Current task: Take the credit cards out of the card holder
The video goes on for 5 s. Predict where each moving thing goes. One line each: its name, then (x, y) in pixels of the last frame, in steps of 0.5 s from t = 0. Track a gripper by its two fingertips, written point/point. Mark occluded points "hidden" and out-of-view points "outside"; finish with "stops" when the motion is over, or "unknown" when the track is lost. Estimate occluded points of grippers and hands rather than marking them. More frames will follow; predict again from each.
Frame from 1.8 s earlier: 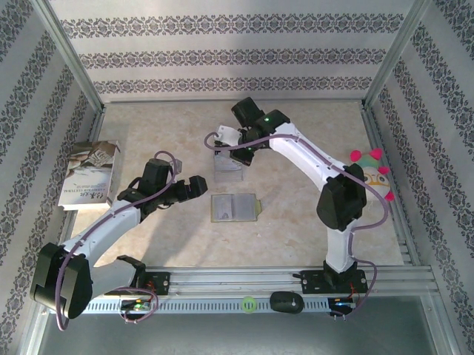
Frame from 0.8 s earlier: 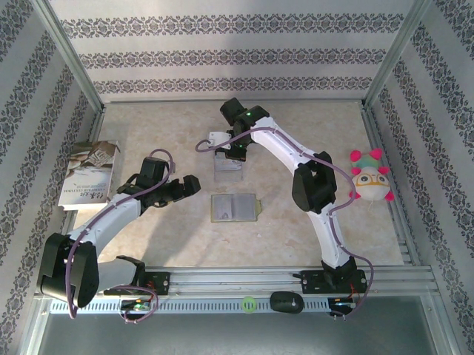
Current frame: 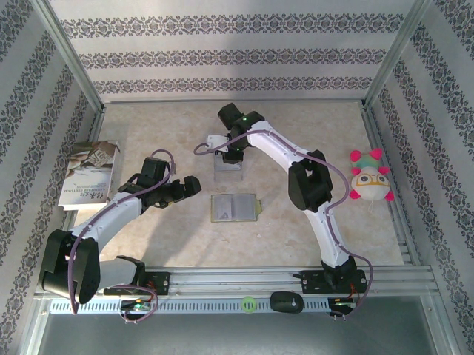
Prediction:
robot's left gripper: (178, 197)/(198, 188) (177, 195)/(197, 187) (176, 204)/(195, 195) (173, 207)/(191, 197) (172, 207)/(191, 197) (174, 209)/(192, 200) (181, 209)/(197, 202) (177, 205)/(195, 197) (178, 207)/(196, 199) (196, 209)/(206, 206) (214, 212)/(214, 212)
robot's right gripper: (228, 160)/(229, 156) (219, 141)/(223, 133) (210, 187)/(216, 182) (216, 217)/(222, 210) (218, 218)/(224, 211) (218, 213)/(219, 213) (230, 202)/(230, 201) (214, 213)/(221, 207) (222, 213)/(223, 212) stops

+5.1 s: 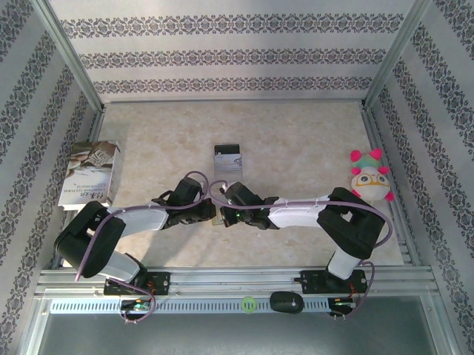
robot's right gripper: (223, 212)/(223, 211) (223, 210)/(224, 210) (242, 206)/(245, 205) (246, 197)/(250, 197) (239, 211)/(240, 211) (247, 213)/(248, 212) (224, 201)/(228, 200) (228, 206)/(232, 206) stops

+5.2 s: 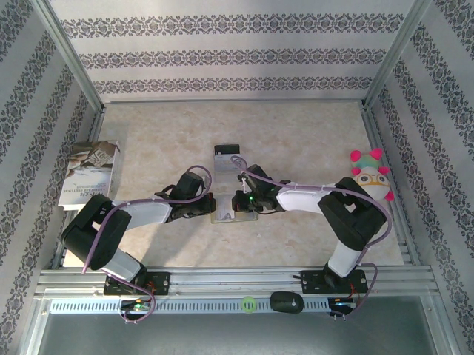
white credit card: (227, 208) (236, 207) (239, 207) (239, 208) (240, 209) (240, 209) (239, 209) (241, 206) (232, 176) (225, 154) (226, 156)
robot's left gripper: (215, 206)/(215, 206) (215, 206)/(215, 206) (214, 206)/(215, 206) (215, 207)/(215, 206) (224, 202)/(226, 202) (230, 210)/(230, 210) (230, 210)/(230, 210) (229, 209)/(233, 209) (204, 183)/(223, 180) (181, 196)/(201, 190) (173, 199)/(195, 191)
robot's right gripper: (234, 206)/(234, 206) (243, 205)/(243, 205) (244, 205)/(244, 205) (243, 202)/(244, 202) (243, 202)/(246, 202) (243, 207)/(248, 207) (240, 208)/(245, 208) (239, 205)/(240, 205) (238, 182)/(239, 182) (228, 151)/(228, 150) (228, 153)/(228, 153)

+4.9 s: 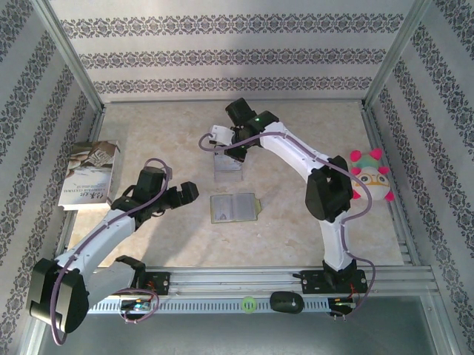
robot's left gripper: (174, 199)/(195, 192) (173, 199)/(194, 192) (172, 199)/(193, 191) (172, 200)/(194, 192) (172, 199)/(193, 191) (171, 204)/(190, 194) (163, 201)/(183, 191) (162, 204)/(183, 194) (163, 206)/(183, 196) (180, 206)/(192, 200) (209, 208)/(214, 207)
robot's right gripper: (228, 152)/(228, 152) (231, 158)/(231, 157) (230, 159)/(230, 158) (228, 160)/(228, 155) (220, 146)/(224, 138) (217, 184)/(224, 179) (216, 218)/(223, 210) (214, 219)/(221, 210) (216, 214)/(218, 212) (221, 209)/(221, 209) (228, 206)/(228, 206)

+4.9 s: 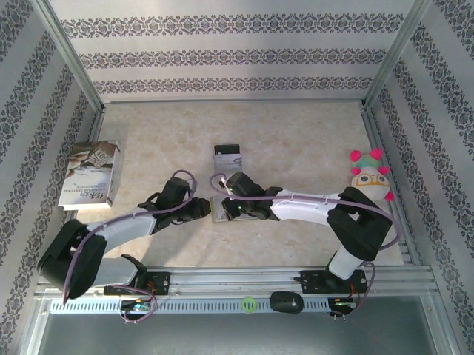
robot's left gripper: (205, 210)/(210, 208) (217, 207)/(221, 207) (220, 207)/(225, 207) (220, 208)/(226, 208) (220, 208)/(224, 207) (221, 205)/(223, 205) (222, 205)/(223, 204) (221, 204)/(223, 204) (221, 205)/(222, 205) (213, 202)/(221, 202) (211, 204)/(221, 204)
robot's right gripper: (225, 205)/(226, 205) (240, 206)/(241, 206) (253, 206)/(257, 206) (241, 198)/(245, 197) (242, 211)/(243, 211) (239, 204)/(241, 204) (236, 203)/(238, 203) (235, 206)/(237, 206) (234, 206)/(237, 206) (234, 197)/(240, 197) (251, 184)/(258, 183)

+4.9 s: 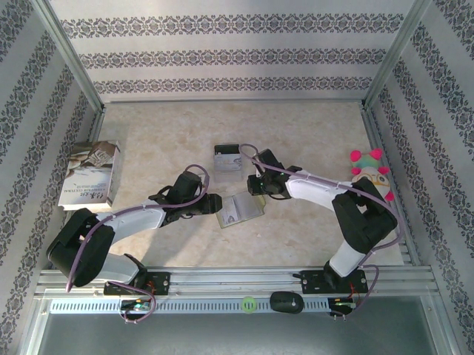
robot's left gripper: (211, 205)/(221, 204) (210, 206)/(221, 205) (211, 205)/(221, 205) (209, 207)/(220, 207) (213, 202)/(225, 204) (216, 207)/(227, 209) (220, 208)/(225, 209) (215, 207)/(226, 208) (214, 209)/(227, 213) (218, 210)/(225, 212) (219, 210)/(225, 212)
robot's right gripper: (251, 186)/(255, 186) (257, 194)/(266, 194) (261, 201)/(261, 201) (260, 207)/(266, 207) (255, 196)/(262, 195) (240, 202)/(246, 201) (233, 208)/(236, 208) (243, 204)/(246, 204) (245, 202)/(248, 202) (242, 206)/(245, 206) (234, 209)/(236, 209)

